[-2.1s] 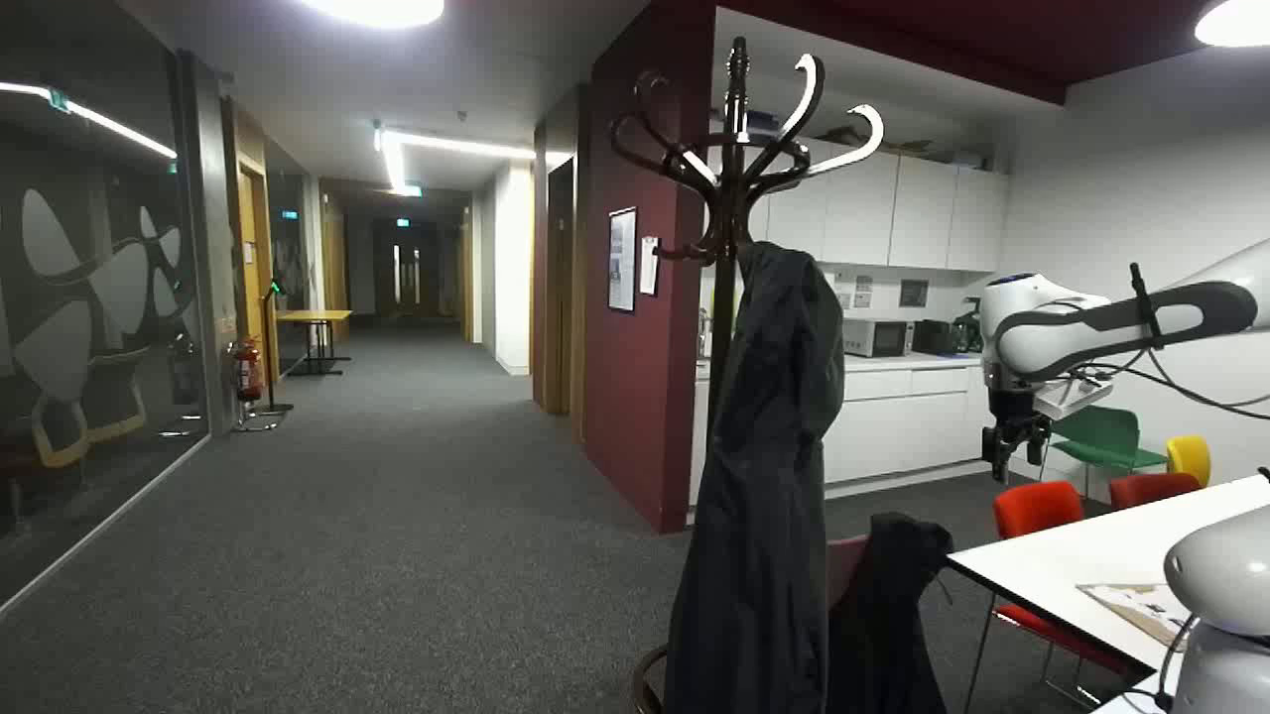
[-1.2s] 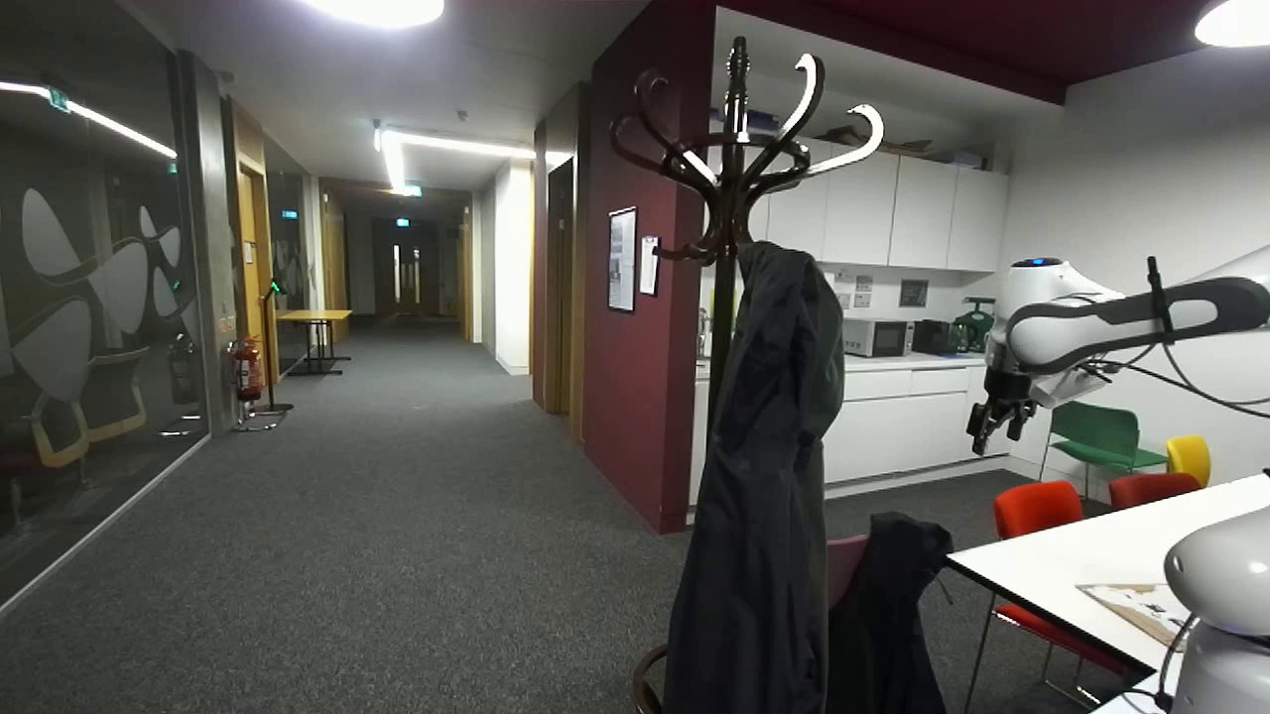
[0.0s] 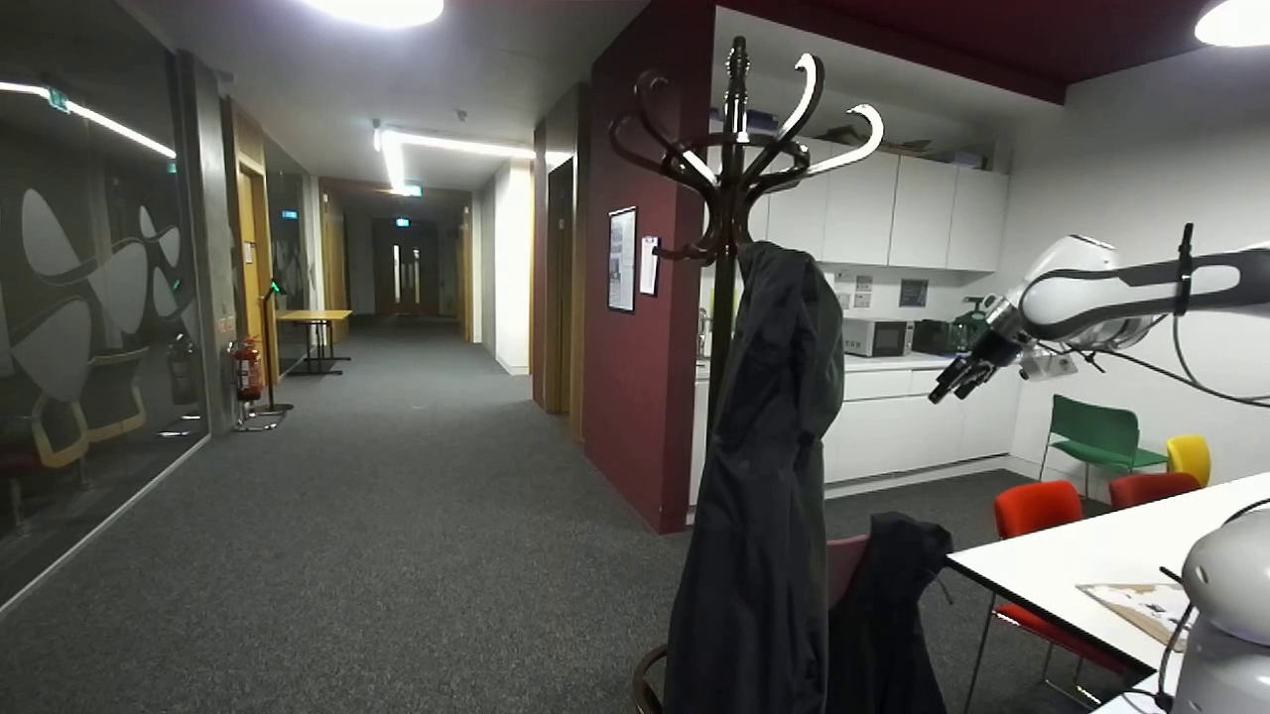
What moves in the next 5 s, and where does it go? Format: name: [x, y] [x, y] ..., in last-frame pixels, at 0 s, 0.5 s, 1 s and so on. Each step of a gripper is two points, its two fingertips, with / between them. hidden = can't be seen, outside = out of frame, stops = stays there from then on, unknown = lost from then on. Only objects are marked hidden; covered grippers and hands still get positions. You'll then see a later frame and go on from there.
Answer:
gripper: [957, 395]/[933, 401] [938, 374]/[922, 381] [920, 354]/[911, 361] [917, 352]/[909, 358] [916, 354]/[908, 360] [910, 341]/[900, 345] [896, 323]/[887, 326] [885, 309]/[878, 312] [884, 311]/[877, 313] [882, 312]/[875, 314] [864, 309]/[856, 314]

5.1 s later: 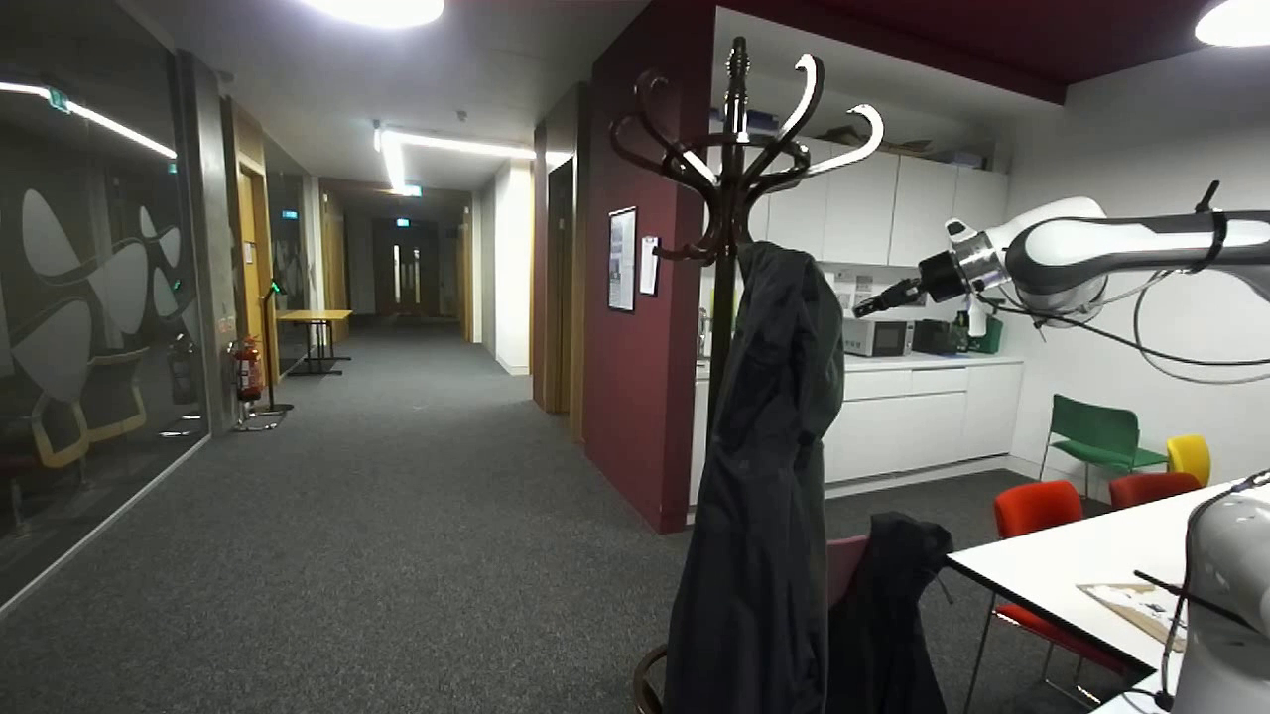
dark grey hoodie: [806, 488] [806, 488] [806, 488] [806, 488] [806, 488] [806, 488] [806, 488] [806, 486] [814, 481] [823, 476] [835, 477]
gripper: [862, 307]/[854, 313] [864, 302]/[857, 309] [873, 295]/[868, 304] [868, 296]/[866, 305] [857, 291]/[857, 300] [843, 287]/[843, 295] [825, 294]/[825, 302] [816, 292]/[816, 295] [818, 285]/[818, 286] [834, 277]/[834, 277] [860, 273]/[860, 273]

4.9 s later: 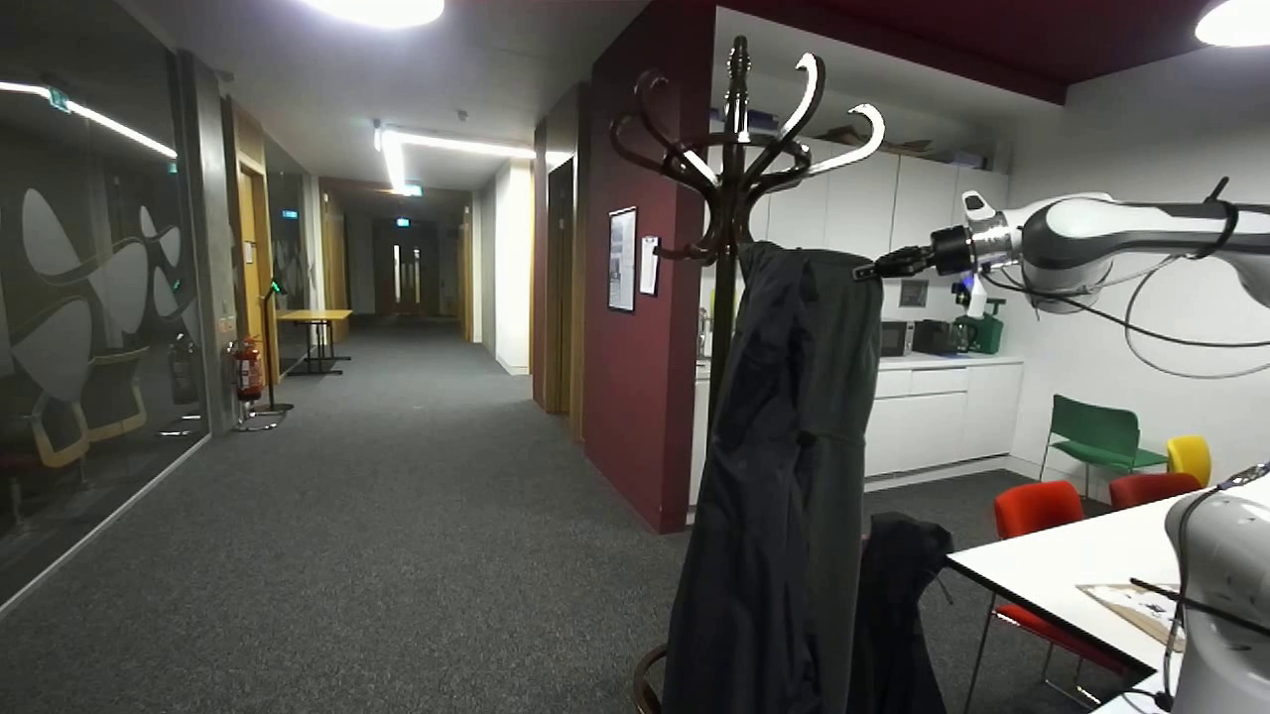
dark grey hoodie: [829, 472] [852, 491] [878, 513] [899, 529] [911, 535] [916, 535] [920, 535] [943, 533] [939, 540] [916, 542] [914, 535]
gripper: [853, 273]/[853, 274] [876, 282]/[876, 282] [890, 299]/[889, 300] [916, 343]/[914, 344] [925, 353]/[923, 353] [925, 353]/[923, 353] [942, 355]/[940, 355] [965, 340]/[964, 341] [928, 362]/[927, 362] [925, 371]/[924, 371] [925, 379]/[923, 379]

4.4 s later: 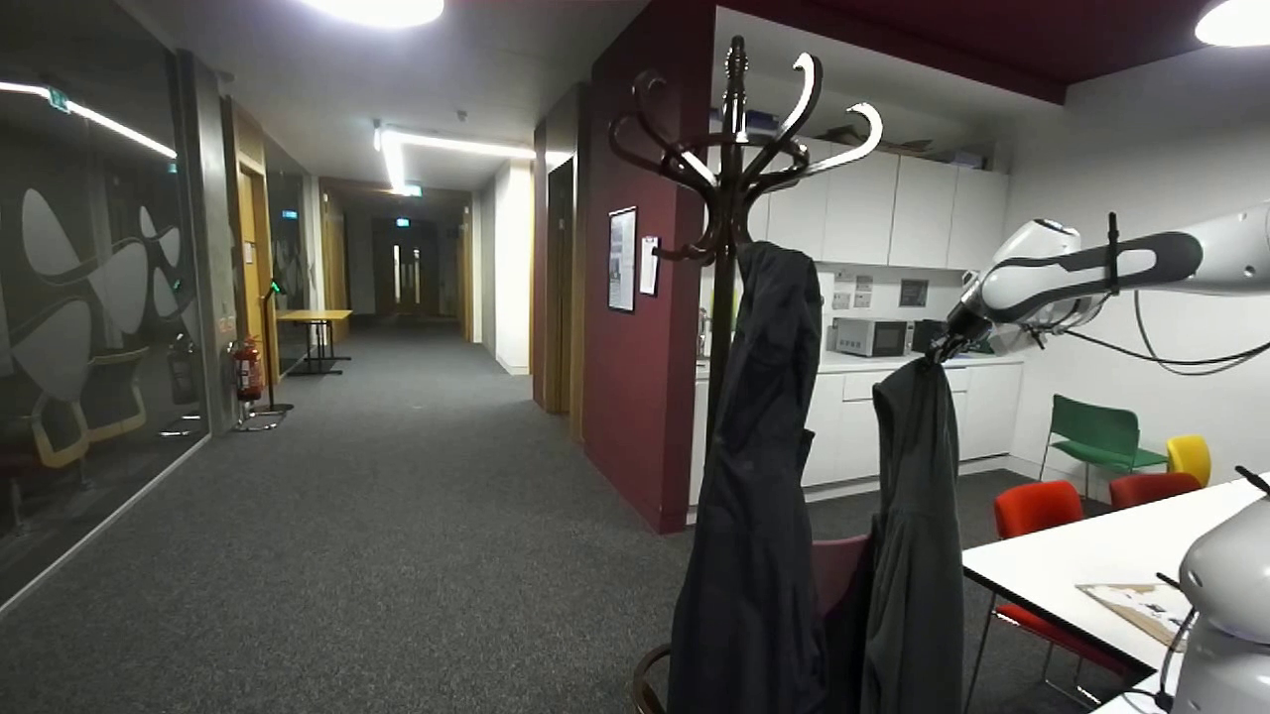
dark grey hoodie: [917, 543] [915, 537] [913, 530] [910, 524] [893, 530] [883, 542] [883, 556] [881, 579] [874, 618] stops
gripper: [925, 371]/[924, 372] [925, 376]/[924, 376] [925, 371]/[923, 371] [922, 333]/[920, 334] [898, 327]/[897, 328] [889, 352]/[888, 353] [888, 380]/[887, 380] [889, 393]/[885, 395] [889, 385]/[871, 393] [886, 369]/[862, 380] [883, 335]/[860, 345]

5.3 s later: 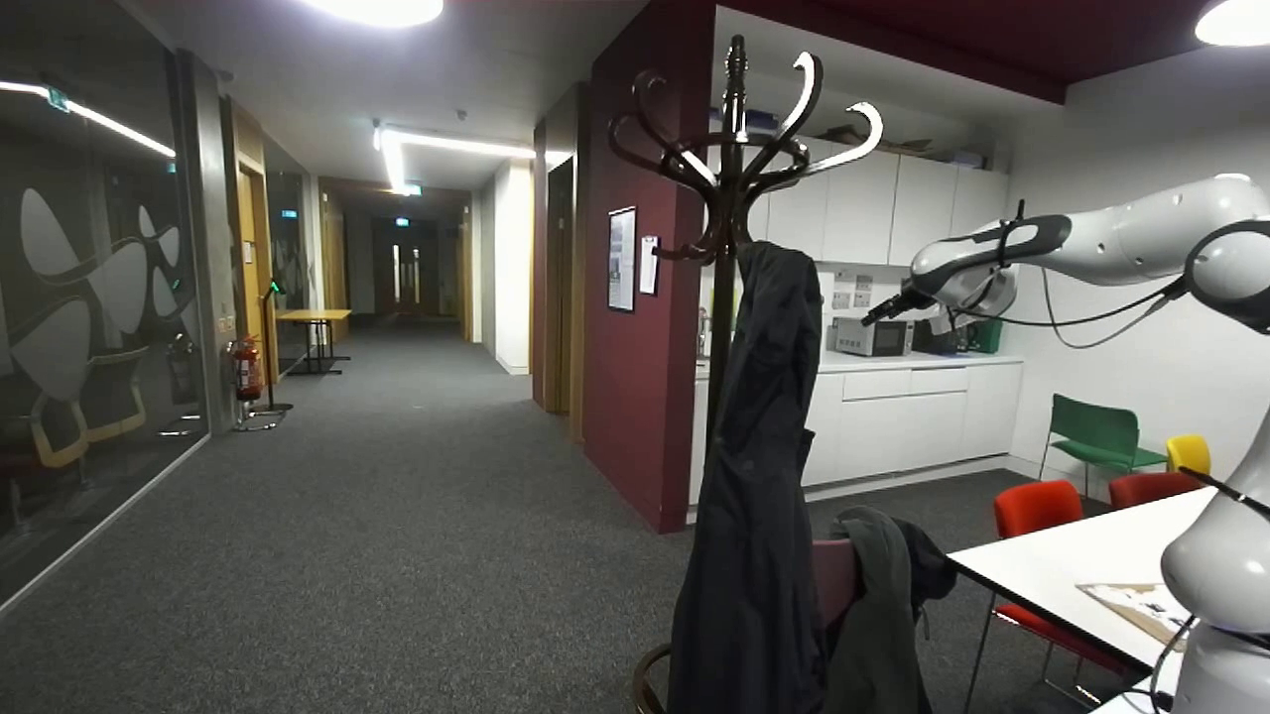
gripper: [888, 315]/[865, 324] [909, 293]/[887, 301] [947, 301]/[925, 307] [950, 303]/[928, 309] [949, 304]/[927, 310] [925, 312]/[903, 320] [896, 291]/[875, 297] [885, 270]/[865, 273] [869, 261]/[852, 261] [870, 262]/[853, 262] [895, 200]/[879, 198]

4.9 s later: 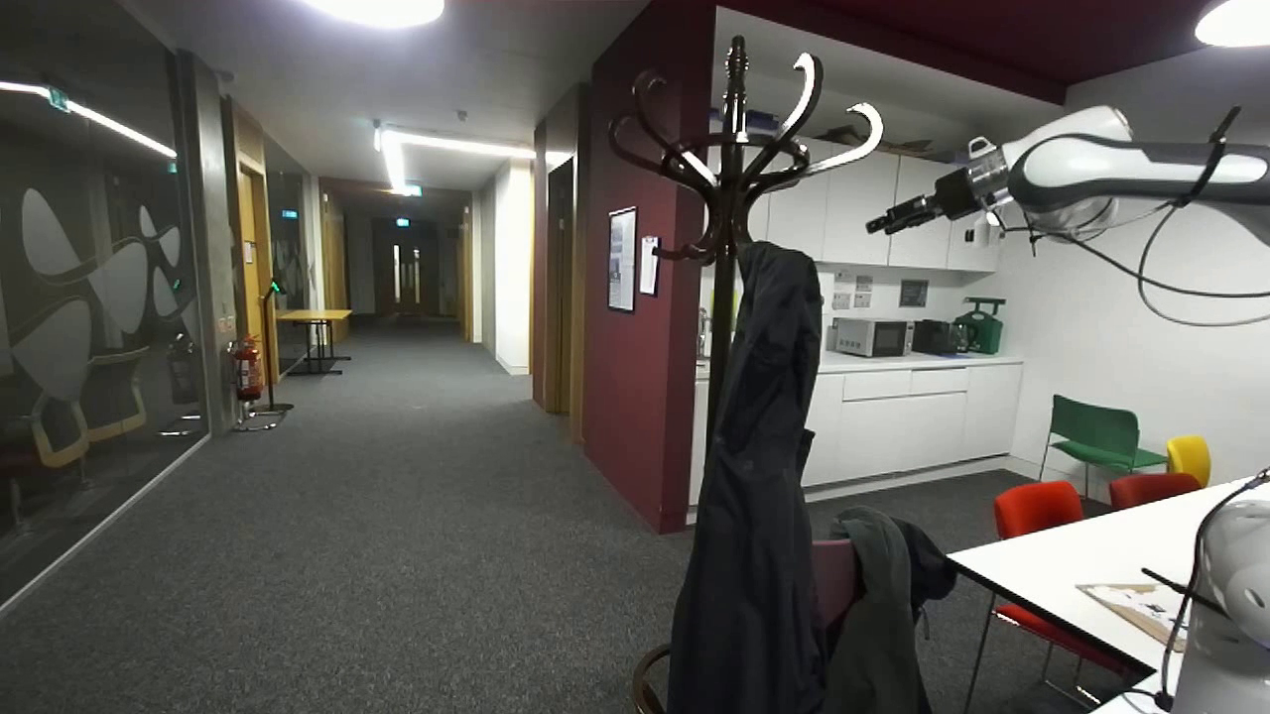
gripper: [884, 231]/[867, 230] [911, 159]/[896, 156] [907, 163]/[892, 160] [907, 163]/[892, 160] [906, 164]/[891, 161] [906, 160]/[891, 158] [909, 151]/[893, 149] [919, 147]/[900, 146] [935, 153]/[914, 152] stops

